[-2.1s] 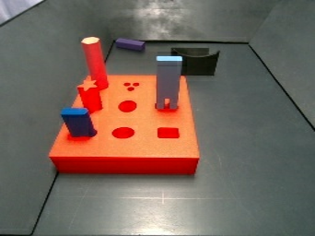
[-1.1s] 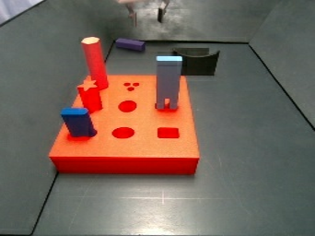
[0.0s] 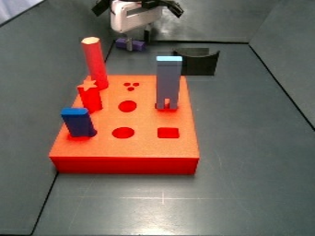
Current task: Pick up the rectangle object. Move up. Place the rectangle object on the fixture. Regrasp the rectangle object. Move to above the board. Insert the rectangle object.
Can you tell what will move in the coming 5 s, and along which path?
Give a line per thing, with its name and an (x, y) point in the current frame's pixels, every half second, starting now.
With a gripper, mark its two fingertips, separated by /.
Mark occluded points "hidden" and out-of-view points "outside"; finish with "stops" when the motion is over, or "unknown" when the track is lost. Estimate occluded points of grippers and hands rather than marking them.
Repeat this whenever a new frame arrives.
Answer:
purple rectangular block: (130, 44) (130, 44) (128, 45) (128, 45) (129, 43) (128, 37) (127, 25) (127, 13) hidden (136, 1) (152, 7)
gripper: (147, 42)/(132, 49) (142, 45)/(127, 52) (139, 48)/(130, 52) (138, 48)/(131, 52) (138, 48)/(131, 52) (138, 40)/(131, 43) (138, 28)/(131, 31) (138, 16)/(130, 18) (137, 0)/(128, 2) (145, 2)/(135, 4) (163, 12)/(150, 13)

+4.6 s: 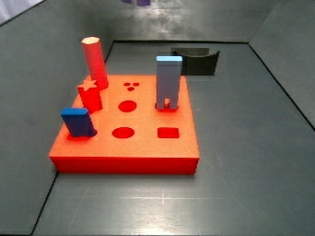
purple rectangular block: (136, 1) (156, 8) (175, 9) (189, 5) (198, 5) (197, 11) (195, 36) (194, 53) (195, 56) stops
gripper: (148, 4)/(137, 6) (166, 14)/(153, 15) (183, 21)/(168, 21) (200, 8)/(185, 9) (209, 7)/(193, 7) (208, 10)/(193, 10) (205, 36)/(191, 36) (204, 54)/(191, 53) (210, 55)/(185, 54) (217, 39)/(186, 38) (222, 15)/(188, 14)

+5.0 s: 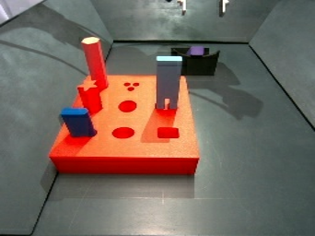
gripper: (222, 15)/(188, 14) (227, 3)/outside (226, 3)/outside (224, 2)/outside outside outside outside (214, 14)/(182, 13) (209, 36)/(180, 36) (207, 52)/(179, 52) (204, 47)/(191, 47)

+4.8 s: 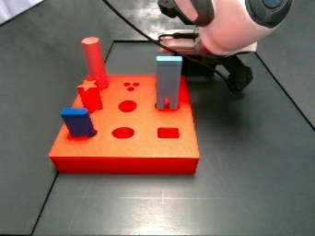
purple rectangular block: hidden (206, 22) (212, 4) hidden hidden hidden hidden hidden (158, 6) (161, 45) (165, 76)
gripper: (199, 56)/(187, 56) (210, 31)/(197, 31) (222, 2)/(208, 1) outside outside outside outside outside outside (177, 42)/(149, 43) (180, 75)/(154, 75)

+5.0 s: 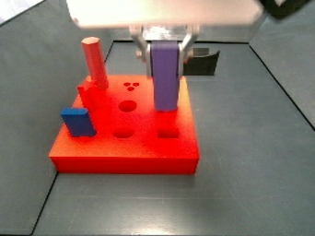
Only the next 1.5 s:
purple rectangular block: (165, 76) (166, 89) (167, 101) (168, 113)
gripper: (180, 75)/(154, 75) (176, 101)/(152, 103) (189, 108)/(164, 109) (180, 112)/(157, 113)

